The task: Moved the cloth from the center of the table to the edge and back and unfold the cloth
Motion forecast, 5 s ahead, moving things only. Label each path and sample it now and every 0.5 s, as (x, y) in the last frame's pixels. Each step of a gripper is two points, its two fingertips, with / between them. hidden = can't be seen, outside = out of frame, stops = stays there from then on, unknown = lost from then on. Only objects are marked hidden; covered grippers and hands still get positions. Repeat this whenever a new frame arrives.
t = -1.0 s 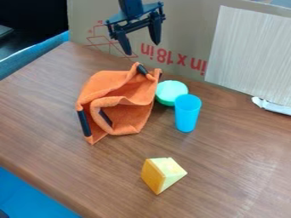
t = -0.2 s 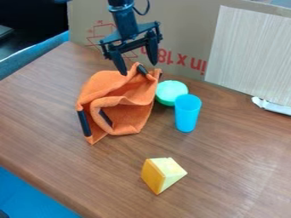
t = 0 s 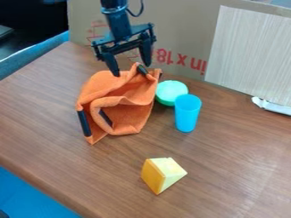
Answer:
orange cloth with black tape: (118, 102) (118, 103) (116, 106) (102, 101) (89, 96) (75, 91) (45, 89) (17, 89) (17, 90) (40, 100) (80, 102)
black robot gripper: (117, 76)/(148, 66) (109, 86)/(139, 80) (105, 100)/(135, 96) (90, 97)/(120, 92) (75, 94)/(106, 89) (60, 91)/(91, 85) (29, 92)/(58, 86) (0, 94)/(28, 87) (0, 95)/(29, 89) (28, 100)/(59, 96) (66, 102)/(97, 96)

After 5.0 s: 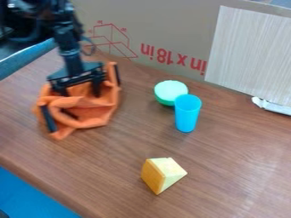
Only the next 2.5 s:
orange cloth with black tape: (80, 102) (105, 99) (113, 100) (112, 103) stops
black robot gripper: (66, 102)/(97, 96) (94, 100)/(123, 94) (99, 93)/(129, 88) (95, 77)/(127, 71) (92, 59)/(126, 54) (90, 41)/(126, 37)

